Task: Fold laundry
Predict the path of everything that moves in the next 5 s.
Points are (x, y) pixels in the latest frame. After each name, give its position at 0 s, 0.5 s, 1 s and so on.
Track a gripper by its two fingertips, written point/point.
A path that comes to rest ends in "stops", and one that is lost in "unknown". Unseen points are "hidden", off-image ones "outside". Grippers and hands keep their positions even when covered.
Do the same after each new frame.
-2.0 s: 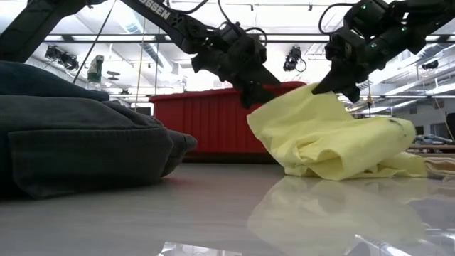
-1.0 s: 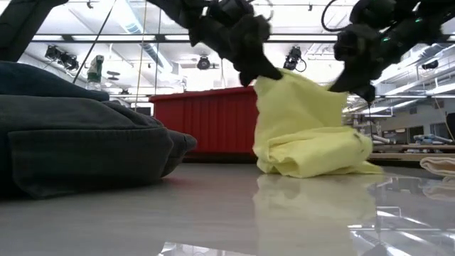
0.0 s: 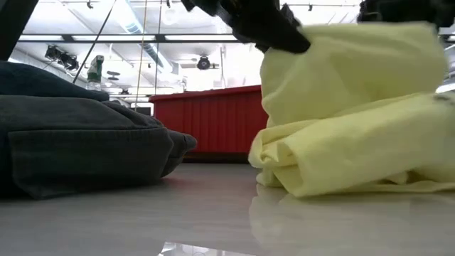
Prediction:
yellow garment: (359, 115) (345, 117) (312, 129) (321, 136) (325, 143) (329, 144) (339, 142) (358, 139) (377, 136) (380, 135) (380, 135)
robot's left gripper: (307, 48)/(305, 46) (292, 28)/(284, 28) (269, 32)/(243, 14) (300, 11)/outside outside (246, 18)/(251, 7) (224, 46)/(230, 40) (200, 62)/(206, 60) (188, 97)/(194, 96) (209, 99)/(214, 95) (225, 80)/(229, 76)
robot's right gripper: (369, 53)/(370, 72) (385, 20)/(384, 47) (415, 181)/(412, 195) (352, 139)/(354, 139) (304, 105)/(307, 107) (279, 126)/(279, 128) (321, 163)/(321, 164) (327, 90)/(327, 91) (273, 42)/(273, 42) (251, 56)/(251, 56) (277, 91)/(277, 91)

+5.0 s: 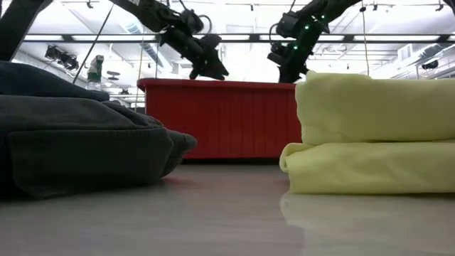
white cloth: hidden hidden hidden hidden hidden (277, 46) (293, 41) (298, 58) (289, 121) (286, 133) (286, 141)
robot's left gripper: (225, 80)/(229, 76) (209, 84)/(212, 82) (206, 88)/(210, 85) (206, 89)/(209, 86) (208, 74)/(211, 71) (228, 5)/outside (242, 65)/(242, 59) (237, 102)/(240, 102) (221, 101)/(223, 100) (227, 74)/(229, 72) (231, 71)/(231, 69)
robot's right gripper: (277, 91)/(277, 91) (266, 88)/(267, 88) (266, 119)/(274, 119) (273, 144)/(279, 145) (271, 100)/(272, 100) outside outside outside (310, 97)/(311, 98) (304, 101)/(306, 103) (312, 138)/(321, 143)

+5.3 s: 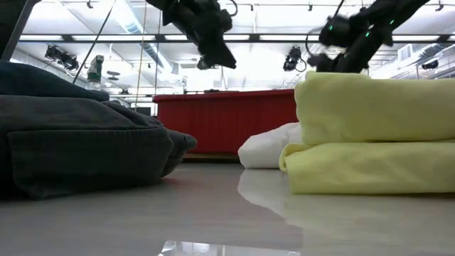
yellow garment: (380, 135) (380, 135) (380, 135) (380, 135) (380, 135) (380, 135) (380, 135) (374, 135) (370, 135) stops
white cloth: (286, 146) (286, 146) (289, 146) (288, 145) (281, 146) (277, 146) (276, 146) (277, 139) (273, 132) (267, 134) (267, 139)
robot's left gripper: (235, 68)/(235, 63) (250, 103)/(246, 100) (263, 148)/(259, 152) (250, 158)/(250, 158) (254, 100)/(254, 98) (250, 72)/(252, 65) (250, 87)/(252, 84) (241, 94)/(242, 92) (240, 72)/(242, 69) (245, 57)/(245, 52) (257, 88)/(256, 82)
robot's right gripper: (308, 107)/(323, 117) (320, 97)/(323, 106) (332, 148)/(335, 148) (360, 154)/(360, 157) (347, 92)/(341, 100) (351, 100)/(335, 107) (329, 150)/(313, 138) (316, 176)/(315, 175) (309, 56)/(309, 58) (296, 125)/(297, 126) (294, 125)/(295, 128)

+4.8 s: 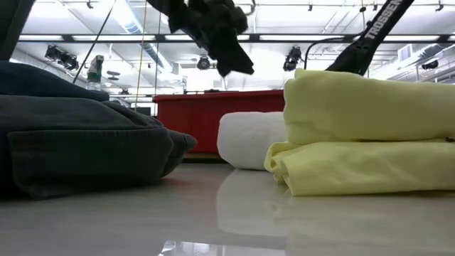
white cloth: (269, 140) (267, 139) (265, 140) (262, 145) (259, 143) stops
robot's left gripper: (252, 70)/(251, 64) (260, 112)/(260, 106) (264, 114)/(267, 108) (243, 143)/(247, 138) (245, 82)/(248, 77) (204, 69)/(209, 68) (195, 102)/(200, 100) (210, 91)/(214, 87) (217, 79)/(220, 75) (229, 37)/(232, 27) (211, 109)/(231, 82)
robot's right gripper: (297, 142)/(298, 144) (299, 93)/(303, 101) (290, 119)/(291, 121) (308, 149)/(308, 150) (284, 81)/(284, 81) (265, 59)/(265, 59) (274, 98)/(275, 98) (301, 90)/(301, 90) (309, 73)/(310, 73) (312, 35)/(318, 46) (328, 71)/(340, 97)

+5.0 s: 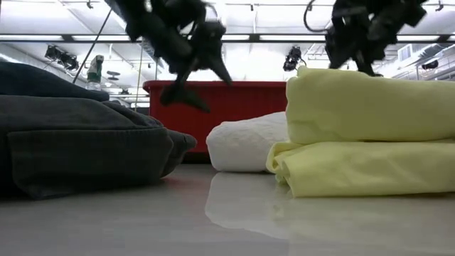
white cloth: (259, 143) (258, 144) (257, 142) (257, 120) (258, 54) (245, 60) hidden hidden hidden hidden hidden
robot's left gripper: (211, 109)/(231, 82) (215, 152)/(237, 124) (230, 170)/(245, 151) (248, 131)/(250, 128) (240, 38)/(242, 35) (230, 64)/(232, 63) (242, 111)/(247, 106) (231, 99)/(238, 92) (238, 36)/(241, 26) outside (300, 52)/(310, 19)
robot's right gripper: (328, 71)/(340, 97) (317, 120)/(331, 146) (295, 156)/(307, 178) (267, 110)/(268, 115) (259, 37)/(260, 42) (259, 64)/(261, 66) (273, 106)/(278, 109) (285, 75)/(299, 80) (301, 31)/(300, 55) (356, 59)/(345, 97) (374, 147)/(360, 171)

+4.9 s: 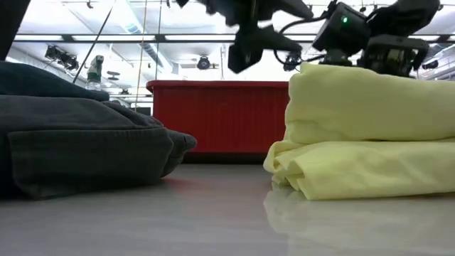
yellow garment: (371, 135) (365, 126) (323, 140) (298, 150) (288, 126) (276, 86) (264, 46) (269, 73) hidden hidden hidden
robot's left gripper: (299, 43)/(308, 12) (296, 60)/(310, 25) (281, 83)/(293, 59) (230, 164)/(243, 152) (229, 177)/(241, 168) (231, 156)/(244, 149) (217, 56)/(224, 45) (197, 63)/(203, 57) (188, 70)/(194, 63) (178, 69)/(185, 62) (145, 74)/(155, 60)
robot's right gripper: (369, 135)/(357, 160) (399, 191)/(395, 196) (323, 174)/(324, 176) (300, 122)/(307, 141) (263, 141)/(279, 181) (262, 132)/(267, 143) (260, 39)/(262, 48) (265, 79)/(269, 83) (264, 98)/(275, 109) (279, 60)/(293, 69) (288, 32)/(297, 48)

